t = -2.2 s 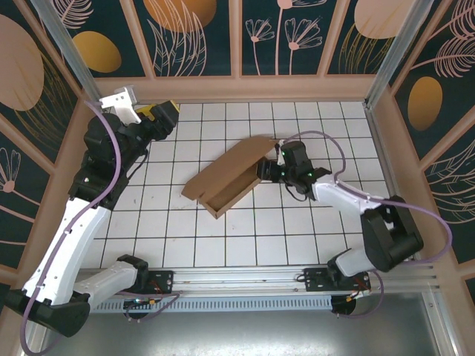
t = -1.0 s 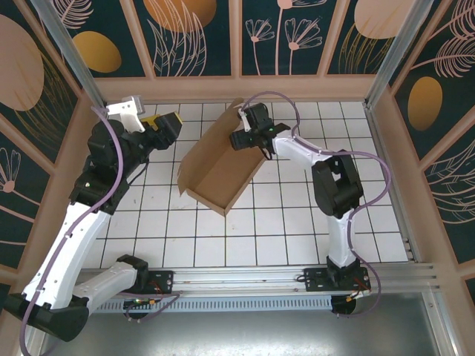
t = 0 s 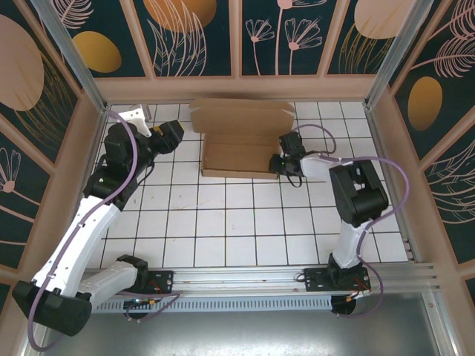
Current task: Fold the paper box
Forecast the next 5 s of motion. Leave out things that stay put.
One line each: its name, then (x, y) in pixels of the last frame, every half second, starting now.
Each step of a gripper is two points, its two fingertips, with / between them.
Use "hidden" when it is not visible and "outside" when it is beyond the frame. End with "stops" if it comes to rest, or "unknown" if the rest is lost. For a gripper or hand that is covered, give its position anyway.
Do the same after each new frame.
robot's left gripper: (163, 127)/(178, 122) (178, 144)/(195, 143) (191, 125)/(205, 123) (204, 115)/(216, 113) (205, 116)/(217, 113) (206, 116)/(218, 113) (182, 103)/(195, 99) (166, 106)/(174, 98) (196, 123)/(203, 117) (193, 135)/(200, 129) (190, 139)/(197, 132)
robot's right gripper: (273, 166)/(279, 167) (277, 171)/(285, 173) (279, 132)/(292, 136) (288, 130)/(302, 129) (292, 133)/(305, 126) (287, 131)/(292, 127) (286, 131)/(286, 131) (286, 135)/(286, 135) (284, 136)/(284, 135) (281, 132)/(281, 132) (274, 131)/(274, 131)

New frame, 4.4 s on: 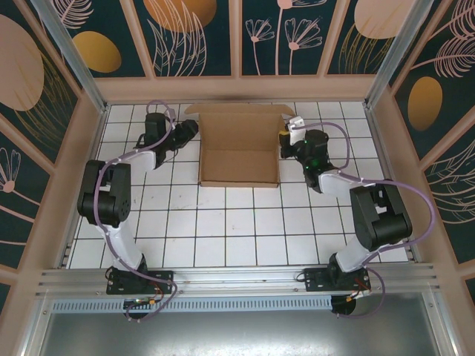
brown cardboard box: (240, 146) (239, 148) (239, 152) (237, 156) (235, 157) (234, 157) (232, 155) (231, 151) (232, 165) (229, 167) (227, 167)
robot's left gripper: (193, 133)/(199, 126) (192, 140)/(198, 133) (187, 141)/(196, 133) (163, 143)/(177, 138) (168, 140)/(182, 143) (180, 145)/(187, 146) (189, 141)/(189, 141) (192, 139)/(193, 139) (191, 148)/(191, 148) (191, 159)/(191, 159) (188, 160)/(189, 160)
robot's right gripper: (281, 132)/(281, 132) (275, 131)/(275, 131) (277, 133)/(277, 133) (273, 137)/(273, 137) (273, 137)/(273, 136) (273, 137)/(273, 137) (269, 138)/(270, 138) (267, 141)/(268, 141) (273, 153)/(273, 153) (272, 164)/(273, 164) (267, 163)/(267, 163)

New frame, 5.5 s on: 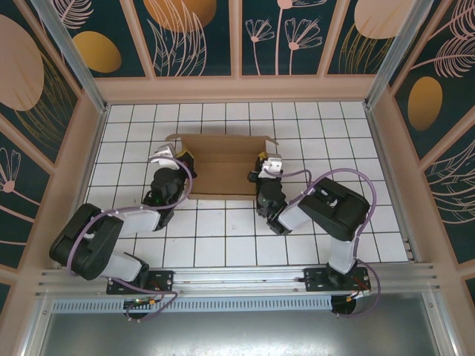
brown cardboard box: (224, 168) (226, 168) (225, 175) (224, 177) (223, 178) (223, 178) (225, 177) (228, 180) (231, 183) (236, 186) (241, 188)
robot's left gripper: (187, 151)/(188, 151) (191, 155)/(192, 155) (189, 161)/(189, 161) (188, 165)/(188, 165) (187, 168)/(187, 168) (186, 171)/(186, 171) (188, 169)/(188, 169) (192, 169)/(192, 169) (201, 171)/(205, 170) (191, 178)/(198, 175) (196, 159)/(201, 158)
robot's right gripper: (264, 153)/(265, 153) (267, 157)/(267, 157) (266, 166)/(267, 166) (255, 172)/(261, 172) (248, 178)/(257, 176) (254, 194)/(265, 190) (277, 173)/(288, 173) (266, 154)/(273, 152) (223, 177)/(231, 172) (228, 184)/(235, 180) (236, 187)/(239, 186)

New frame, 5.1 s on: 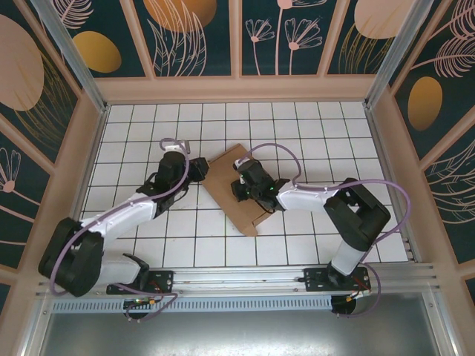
robot's left gripper: (201, 162)/(205, 161) (219, 168)/(223, 167) (215, 187)/(222, 180) (219, 189)/(227, 181) (225, 182)/(229, 177) (214, 185)/(224, 179) (203, 192)/(219, 185) (207, 198)/(223, 190) (210, 195)/(225, 185) (212, 192)/(227, 182) (208, 193)/(224, 183)
robot's right gripper: (236, 186)/(239, 185) (243, 173)/(254, 170) (254, 172)/(272, 169) (253, 176)/(271, 173) (254, 174)/(272, 171) (248, 178)/(265, 176) (257, 178)/(269, 178) (259, 177)/(268, 178) (260, 177)/(267, 179) (263, 176)/(268, 179) (265, 176)/(270, 179)

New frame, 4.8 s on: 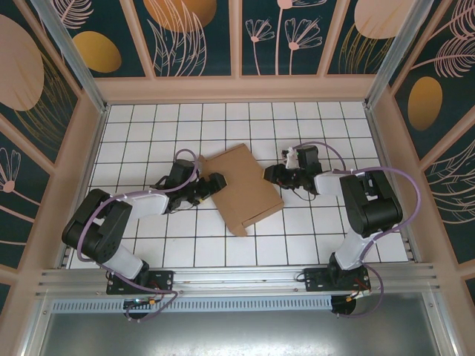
brown cardboard box: (241, 188) (244, 188) (246, 188) (246, 188) (249, 186) (252, 185) (239, 172) (224, 165) (217, 167) (218, 167) (220, 161)
robot's left gripper: (209, 194)/(225, 183) (208, 193)/(224, 183) (212, 193)/(226, 182) (214, 192)/(227, 181) (229, 185)/(239, 175) (234, 183)/(241, 175) (229, 175)/(235, 169) (209, 163)/(216, 156) (201, 163)/(207, 155) (202, 166)/(208, 158) (200, 164)/(209, 151)
robot's right gripper: (264, 176)/(269, 179) (267, 175)/(273, 178) (269, 175)/(273, 179) (271, 175)/(274, 179) (272, 175)/(275, 179) (271, 174)/(276, 180) (277, 168)/(290, 173) (228, 197)/(244, 174) (222, 199)/(237, 175) (232, 199)/(244, 181) (233, 189)/(240, 179)

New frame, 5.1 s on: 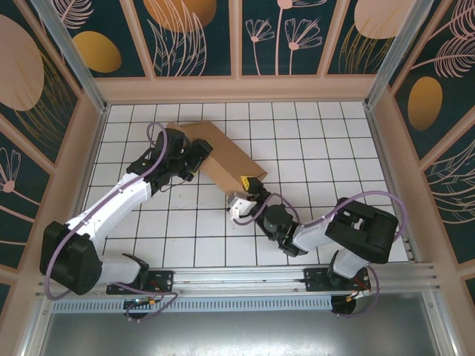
brown cardboard box: (220, 159) (219, 158) (216, 178) (214, 187) (214, 185) stops
robot's left gripper: (199, 165)/(210, 150) (182, 144)/(195, 137) (206, 137)/(218, 132) (208, 160)/(218, 156) (208, 156)/(217, 152) stops
robot's right gripper: (235, 187)/(243, 177) (244, 179)/(253, 167) (237, 194)/(241, 183) (238, 191)/(242, 180) (242, 181)/(250, 164) (254, 152)/(261, 150) (249, 162)/(257, 168) (248, 171)/(256, 177) (242, 174)/(249, 179) (247, 164)/(259, 168) (225, 164)/(226, 164)

